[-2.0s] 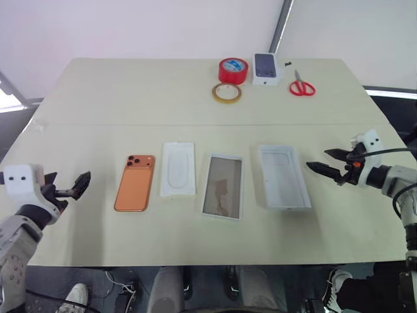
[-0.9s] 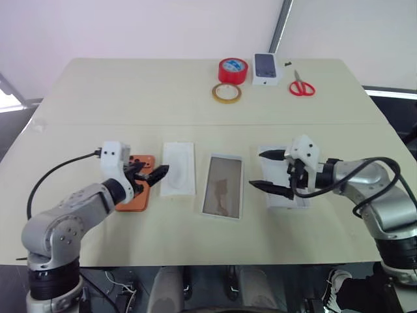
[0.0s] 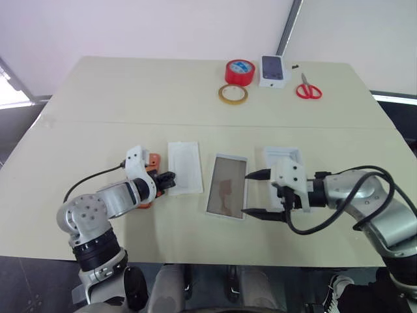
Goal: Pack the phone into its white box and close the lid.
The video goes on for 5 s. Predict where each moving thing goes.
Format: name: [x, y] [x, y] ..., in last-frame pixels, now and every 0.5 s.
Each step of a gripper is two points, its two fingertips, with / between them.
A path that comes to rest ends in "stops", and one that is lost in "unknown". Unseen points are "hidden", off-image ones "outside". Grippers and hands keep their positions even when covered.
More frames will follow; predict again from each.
orange phone: [139, 181] [138, 181] [137, 181] [137, 181] [139, 181] [139, 181] [135, 182] [134, 182] [130, 183] stops
white insert tray: [185, 168] [180, 158] [171, 151] [171, 144] [186, 149] [202, 158] [200, 164] stops
white box base with brown interior: [227, 186] [226, 186] [223, 180] [208, 166] [206, 167] [206, 167] [202, 167] [201, 167] stops
white box lid with phone picture: [288, 179] [287, 179] [287, 179] [285, 178] [288, 179] [288, 179] [283, 177] [283, 177] [279, 176] stops
left gripper: [175, 174]/[175, 183] [169, 164]/[168, 173] [160, 158]/[158, 168] [160, 152]/[158, 162] [175, 155]/[173, 166] [191, 163]/[190, 173] [183, 156]/[169, 162] [156, 164]/[134, 156] [153, 186]/[132, 172] [155, 185]/[134, 171] [125, 174]/[103, 177]
right gripper: [241, 210]/[245, 177] [224, 230]/[227, 201] [218, 211]/[220, 207] [205, 192]/[208, 185] [219, 179]/[224, 157] [230, 169]/[237, 147] [220, 156]/[223, 146] [199, 150]/[201, 147] [192, 149]/[193, 146] [193, 151]/[194, 149] [156, 176]/[157, 173]

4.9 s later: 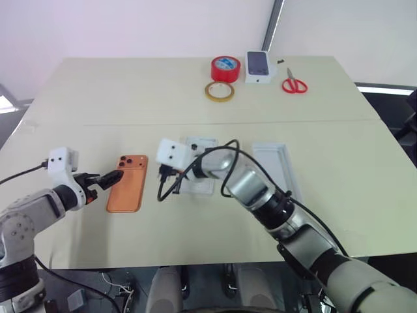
orange phone: [128, 183] [129, 184] [130, 182] [132, 181] [131, 180] [133, 180] [132, 175] [175, 161] [195, 158] [200, 161] [201, 163]
left gripper: [124, 171]/[101, 175] [128, 182]/[109, 187] [133, 181]/[117, 189] [137, 180]/[125, 190] [139, 180]/[131, 189] [137, 182]/[132, 188] [134, 176]/[130, 182] [176, 161]/[172, 167] [196, 158]/[192, 163] [201, 158]/[194, 162] [200, 156]/[188, 158]
right gripper: [160, 173]/[160, 170] [143, 189]/[143, 186] [144, 189]/[144, 186] [144, 189]/[144, 186] [145, 187]/[145, 184] [147, 183]/[147, 180] [166, 166]/[167, 164] [207, 161]/[208, 159] [240, 169]/[241, 168] [244, 170]/[245, 168] [242, 167]/[242, 166]

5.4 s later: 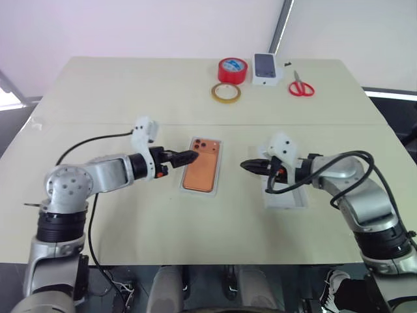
orange phone: [201, 165] [201, 165] [218, 174] [239, 184] [252, 191] stops
white insert tray: [201, 166] [201, 166] [218, 175] [239, 185] [252, 191] stops
white box base with brown interior: [201, 167] [201, 167] [218, 175] [239, 186] [252, 192] stops
white box lid with phone picture: [282, 177] [282, 177] [288, 179] [294, 182] [299, 182] [301, 181] [303, 181] [304, 181] [288, 160] [265, 125] [222, 176]
left gripper: [199, 154]/[183, 156] [179, 158]/[174, 160] [197, 169]/[195, 171] [220, 179]/[218, 181] [231, 187]/[229, 188] [228, 189]/[226, 190] [219, 188]/[217, 190] [206, 186]/[205, 188] [197, 179]/[195, 181] [182, 165]/[181, 167] [190, 163]/[188, 165]
right gripper: [240, 166]/[240, 164] [229, 161]/[230, 159] [241, 170]/[242, 168] [258, 183]/[258, 181] [270, 189]/[270, 187] [275, 189]/[276, 187] [278, 188]/[285, 183] [281, 188]/[298, 178] [268, 166]/[281, 160] [251, 128]/[255, 130] [211, 165]/[219, 166]

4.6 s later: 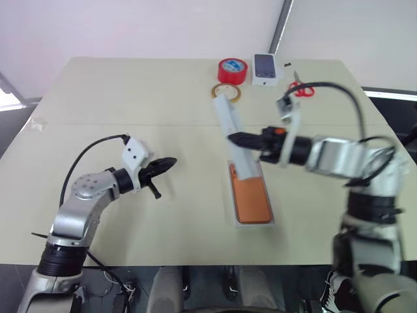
white box base with brown interior: [251, 194] [251, 194] [252, 194] [252, 193] [252, 193] [254, 194] [256, 192] [258, 191] stops
white box lid with phone picture: [237, 137] [218, 185] [240, 188] [241, 194] [243, 196] [251, 192] [255, 190] [258, 189] [259, 191] stops
left gripper: [177, 159]/[175, 161] [193, 164]/[192, 166] [230, 175]/[228, 177] [217, 175]/[215, 177] [209, 189]/[207, 191] [225, 187]/[223, 189] [232, 182]/[230, 184] [236, 180]/[234, 182] [237, 182]/[236, 184] [239, 176]/[237, 178] [243, 160]/[241, 162]
right gripper: [227, 136]/[232, 138] [207, 172]/[216, 173] [242, 140]/[250, 140] [266, 161]/[270, 160] [278, 180]/[278, 178] [272, 185]/[273, 183] [274, 186]/[275, 184] [278, 186]/[278, 184] [279, 189]/[280, 187] [281, 192]/[281, 191] [279, 203]/[280, 201]

